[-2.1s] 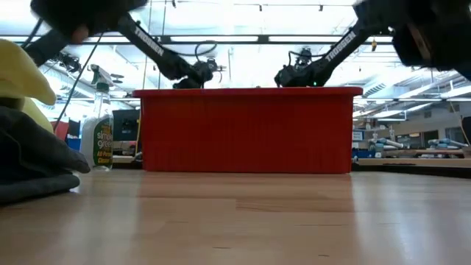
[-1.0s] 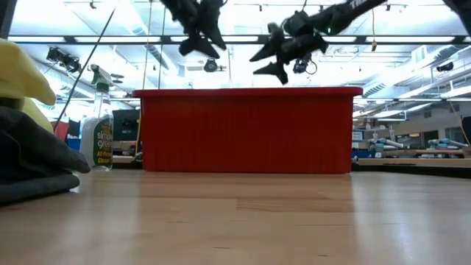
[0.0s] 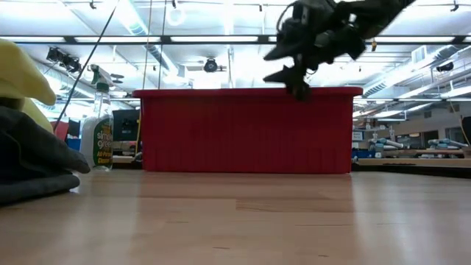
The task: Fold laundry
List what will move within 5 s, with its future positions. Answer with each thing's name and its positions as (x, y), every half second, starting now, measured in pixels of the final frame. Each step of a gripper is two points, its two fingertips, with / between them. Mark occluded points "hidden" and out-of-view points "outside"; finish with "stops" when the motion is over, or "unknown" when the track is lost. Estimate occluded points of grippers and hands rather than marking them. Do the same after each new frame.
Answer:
folded yellow garment: (13, 85) (4, 82) (110, 99) (139, 93) (151, 93) (195, 103) (206, 104) (229, 71) (254, 12) (252, 52) (250, 92)
folded dark gray garment: (22, 158) (22, 158) (132, 184) (159, 177) (169, 174) (184, 172) (193, 172) (221, 149) (244, 81) hidden hidden
folded blue garment: hidden hidden hidden hidden hidden hidden hidden (248, 114) (254, 40) hidden hidden
robot's left gripper: outside outside (78, 143)/(97, 128) (110, 57)/(134, 34) (24, 107)/(70, 91) (82, 196)/(134, 149) (141, 186)/(159, 165) (189, 130)/(197, 116) (212, 33)/(217, 23) (220, 45)/(223, 40) (226, 105)/(228, 102)
robot's right gripper: (265, 54)/(264, 75) (263, 34)/(262, 58) (285, 23)/(285, 49) (303, 21)/(305, 70) (287, 53)/(298, 108) (256, 130)/(280, 177) (256, 150)/(263, 170) (249, 98)/(250, 102) (258, 18)/(258, 22) (258, 30)/(258, 32) (256, 93)/(257, 94)

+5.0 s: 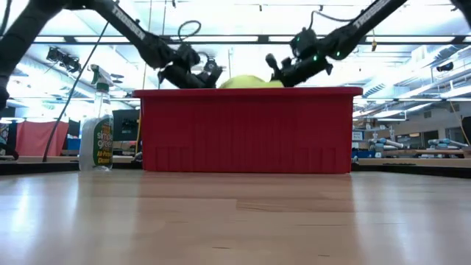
robot's left gripper: (226, 105)/(228, 102) (213, 114)/(223, 102) (196, 47)/(206, 31) outside (185, 8)/outside (167, 7)/outside (132, 16)/(129, 11) (122, 29)/(122, 29) (124, 46)/(124, 46) (119, 63)/(118, 63) (116, 70)/(116, 69)
robot's right gripper: (256, 93)/(257, 94) (264, 102)/(273, 113) (283, 42)/(291, 54) outside outside (324, 1)/(324, 1) (350, 17)/(350, 17) (358, 32)/(358, 32) (356, 53)/(356, 53) (358, 64)/(358, 64) (364, 79)/(363, 81)

